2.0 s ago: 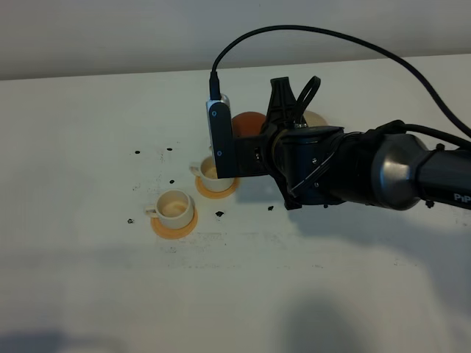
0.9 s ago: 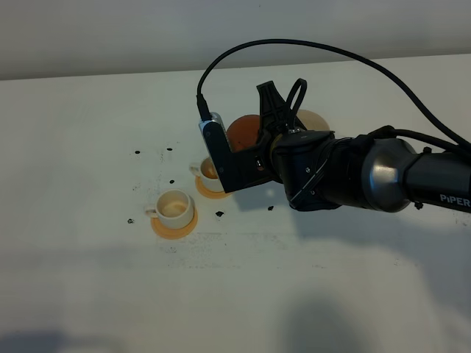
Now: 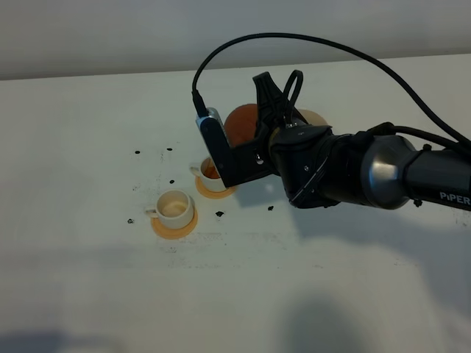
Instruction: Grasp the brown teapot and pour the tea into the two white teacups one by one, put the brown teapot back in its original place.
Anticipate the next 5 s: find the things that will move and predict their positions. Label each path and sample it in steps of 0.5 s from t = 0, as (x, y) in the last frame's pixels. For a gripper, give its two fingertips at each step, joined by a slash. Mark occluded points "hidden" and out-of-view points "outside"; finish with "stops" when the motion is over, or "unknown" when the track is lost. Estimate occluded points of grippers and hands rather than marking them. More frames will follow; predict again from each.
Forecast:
brown teapot: (251, 129) (253, 127) (252, 127) (252, 127) (253, 125) (253, 123) (254, 121) (256, 118) (256, 118) (254, 114) (252, 111)
black robot gripper: (275, 136)/(274, 126) (277, 135)/(276, 124) (277, 134)/(275, 123) (277, 132)/(275, 122) (278, 130)/(275, 120) (279, 127)/(275, 118) (280, 125)/(276, 115) (282, 121)/(277, 112) (281, 122)/(277, 113) (275, 125)/(277, 118) (270, 128)/(276, 122)

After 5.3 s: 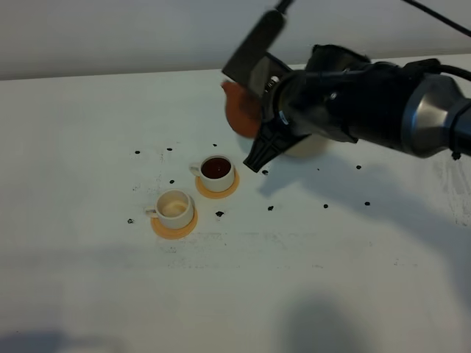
brown teapot: (251, 110) (258, 131) (266, 153) (267, 156) (269, 158) (252, 170) (225, 188) (224, 187) (230, 185) (231, 181) (224, 178)
black robot gripper: (267, 130)/(276, 125) (274, 152)/(283, 147) (281, 174)/(290, 170) (282, 178)/(291, 173) (285, 180)/(294, 175) (272, 192)/(280, 186) (249, 209)/(256, 201) (250, 205)/(255, 196) (256, 201)/(261, 191) (258, 194)/(261, 184) (252, 188)/(253, 178)

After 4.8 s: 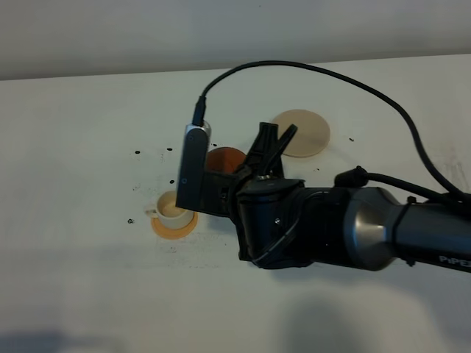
brown teapot: (226, 176) (221, 179) (218, 179) (215, 179) (214, 180) (215, 179) (211, 174) (205, 171) (200, 172) (197, 170) (193, 165)
black robot gripper: (253, 188)/(255, 178) (249, 188)/(250, 178) (247, 186)/(246, 176) (244, 184)/(243, 174) (243, 183)/(242, 172) (246, 179)/(244, 169) (243, 174)/(240, 163) (237, 168)/(233, 158) (232, 167)/(227, 157) (228, 163)/(223, 154) (224, 157)/(219, 149)

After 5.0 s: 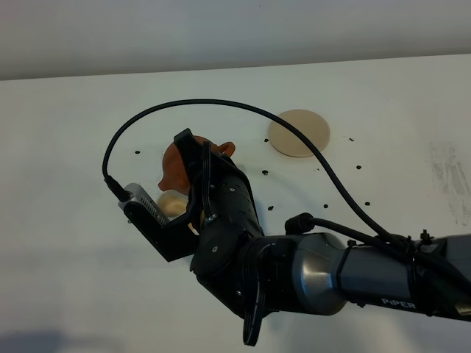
brown teapot: (193, 165) (190, 161) (192, 156) (196, 151) stops
black robot gripper: (224, 157)/(219, 149) (222, 153)/(215, 144) (222, 148)/(216, 139) (227, 142)/(221, 134) (226, 142)/(219, 133) (225, 140)/(218, 132) stops

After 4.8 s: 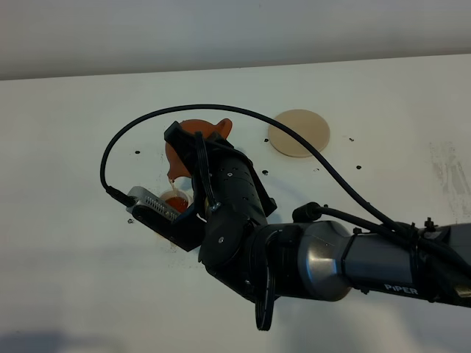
brown teapot: (197, 149) (193, 151) (193, 162) (199, 171) (206, 179) (212, 185) (216, 191) (218, 202) (225, 213) (236, 176) (279, 94)
black robot gripper: (225, 137)/(218, 129) (221, 140)/(214, 133) (221, 150)/(213, 143) (228, 161)/(222, 153) (232, 178)/(230, 170) (233, 198)/(238, 192) (234, 212)/(243, 206) (237, 223)/(245, 218) (244, 234)/(253, 229) (253, 198)/(262, 192) (295, 115)/(304, 110)

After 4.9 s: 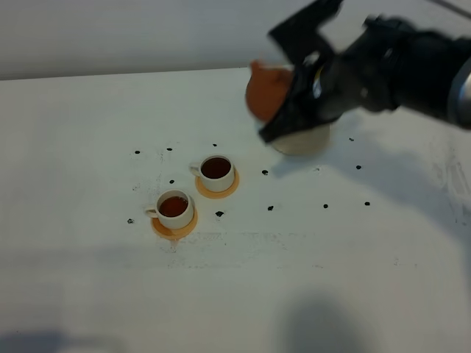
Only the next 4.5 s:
brown teapot: (274, 94) (295, 95) (300, 108) (301, 116) (300, 124) stops
black robot gripper: (291, 115)/(300, 110) (309, 115)/(317, 111) (312, 127)/(321, 123) (312, 134)/(321, 131) (311, 141)/(320, 138) (308, 143)/(324, 136) (304, 144)/(327, 135) (354, 139)/(378, 126) (392, 135)/(416, 120) outside

